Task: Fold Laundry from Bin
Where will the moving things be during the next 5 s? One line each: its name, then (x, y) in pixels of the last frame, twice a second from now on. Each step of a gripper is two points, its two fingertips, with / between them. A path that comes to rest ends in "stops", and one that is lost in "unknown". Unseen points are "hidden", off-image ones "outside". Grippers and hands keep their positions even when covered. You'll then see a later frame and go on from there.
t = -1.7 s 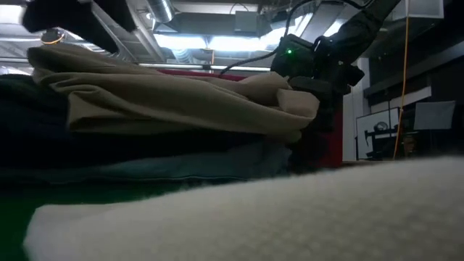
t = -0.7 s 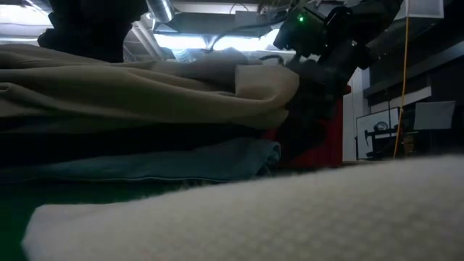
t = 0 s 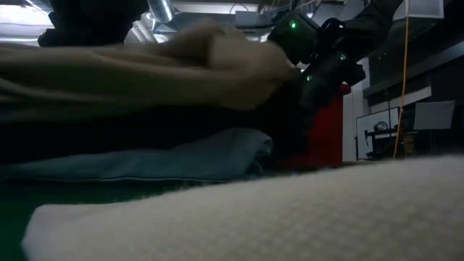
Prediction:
tan trousers: (127, 74) (123, 74) (119, 74) (116, 73) (113, 71) (113, 71) (113, 67) (119, 70) (130, 81) (188, 87) (220, 90)
navy Puma garment: (109, 130) (107, 130) (105, 129) (102, 129) (96, 127) (94, 127) (94, 126) (100, 128) (109, 133) (137, 135) (154, 136)
light blue jeans: (133, 159) (130, 159) (127, 159) (124, 159) (118, 158) (116, 158) (115, 158) (120, 159) (129, 161) (163, 161) (182, 161)
left gripper: (86, 88)/(115, 85) (60, 87)/(89, 83) (35, 85)/(64, 81) (14, 83)/(44, 80) outside (33, 94)/(51, 76) (35, 94)/(55, 76) (25, 90)/(48, 76) (7, 83)/(33, 76) (3, 95)/(23, 86) (4, 102)/(24, 91)
right gripper: (257, 161)/(243, 109) (252, 163)/(238, 109) (247, 164)/(233, 109) (241, 165)/(227, 108) (229, 164)/(217, 106) (223, 164)/(213, 109) (218, 160)/(211, 119) (227, 155)/(221, 126) (246, 154)/(239, 130) (284, 146)/(278, 123) (304, 141)/(299, 120)

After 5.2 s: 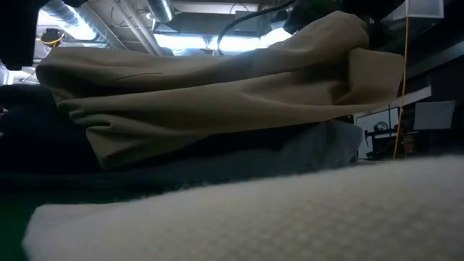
tan trousers: (221, 90) (239, 95) (248, 98) (250, 98) (253, 98) (255, 99) (258, 98) (269, 96) (281, 85) (295, 66) (321, 45)
navy Puma garment: (156, 136) (168, 137) (174, 138) (177, 138) (181, 138) (184, 138) (185, 137) (194, 135) (205, 127) (211, 111) (220, 87)
light blue jeans: (183, 161) (194, 163) (200, 165) (202, 165) (205, 165) (207, 164) (209, 164) (218, 163) (232, 158) (235, 147) (239, 131)
white woven cloth: (265, 217) (265, 217) (265, 217) (267, 218) (273, 219) (269, 218) (268, 218) (276, 220) (279, 221) stops
left gripper: (7, 102)/(30, 91) (22, 83)/(43, 77) (23, 108)/(45, 96) (24, 153)/(48, 125) (44, 164)/(66, 120) (54, 165)/(74, 121) (58, 161)/(76, 126) (72, 156)/(84, 130) (103, 139)/(113, 121) (124, 119)/(133, 101) (138, 83)/(146, 66)
right gripper: (304, 141)/(299, 120) (316, 145)/(311, 123) (323, 146)/(317, 125) (323, 147)/(317, 125) (325, 147)/(319, 125) (326, 147)/(320, 125) (326, 146)/(321, 124) (330, 145)/(324, 123) (333, 135)/(327, 114) (335, 113)/(329, 93) (335, 81)/(329, 62)

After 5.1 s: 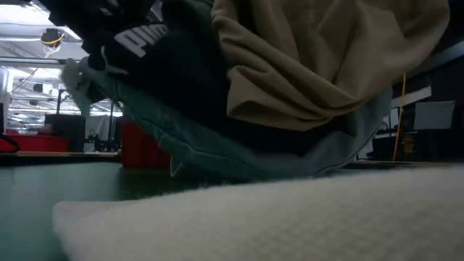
tan trousers: (324, 42) (337, 18) (325, 3) (298, 2) hidden (265, 5) (264, 14) (256, 43) (254, 65) hidden hidden
navy Puma garment: (221, 83) (239, 54) (262, 30) (278, 8) (274, 3) (262, 11) (247, 30) (231, 54) (226, 72) hidden hidden
light blue jeans: (239, 128) (236, 107) (243, 71) (255, 37) (261, 24) (259, 26) (251, 40) (242, 64) (238, 83) hidden hidden
left gripper: (139, 78)/(148, 62) (149, 47)/(158, 30) (170, 23)/(177, 8) outside outside outside (213, 21)/(219, 12) (211, 53)/(217, 45) (203, 84)/(210, 78) (191, 102)/(203, 97) (185, 103)/(203, 98)
right gripper: (335, 76)/(329, 58) (330, 47)/(324, 30) (321, 21)/(315, 7) outside outside (296, 11)/(290, 2) (281, 28)/(276, 17) (271, 57)/(265, 48) (269, 88)/(262, 81) (274, 106)/(262, 100) (279, 108)/(261, 102)

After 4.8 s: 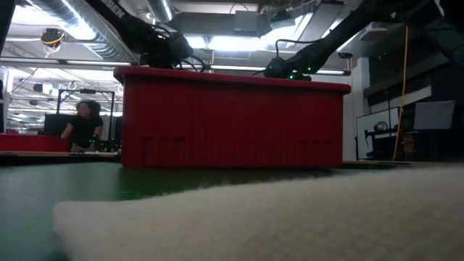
left gripper: (187, 105)/(205, 100) (181, 100)/(201, 95) (175, 95)/(196, 89) (190, 91)/(208, 85) (206, 99)/(220, 93) (205, 113)/(218, 108) (204, 99)/(217, 93) (204, 89)/(217, 83) (202, 92)/(213, 87) stops
right gripper: (277, 110)/(260, 104) (281, 105)/(263, 100) (285, 100)/(266, 95) (274, 95)/(258, 90) (263, 102)/(250, 97) (265, 116)/(252, 111) (264, 103)/(251, 98) (263, 94)/(251, 89) (262, 101)/(252, 96) (251, 98)/(242, 93) (245, 99)/(236, 94)

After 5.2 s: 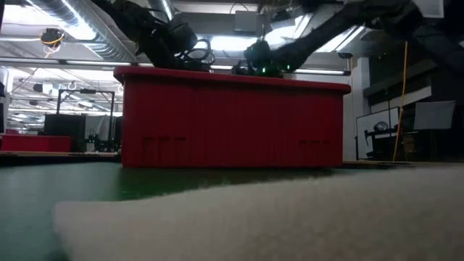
left gripper: (199, 94)/(210, 89) (199, 94)/(210, 89) (187, 60)/(196, 57) outside outside outside (115, 49)/(117, 44) (115, 49)/(116, 44) (114, 48)/(115, 42) (111, 45)/(112, 39) (108, 42)/(109, 36)
right gripper: (245, 104)/(236, 99) (254, 114)/(245, 109) (249, 51)/(242, 46) outside outside outside (366, 75)/(367, 70) (365, 75)/(366, 70) (365, 73)/(366, 68) stops

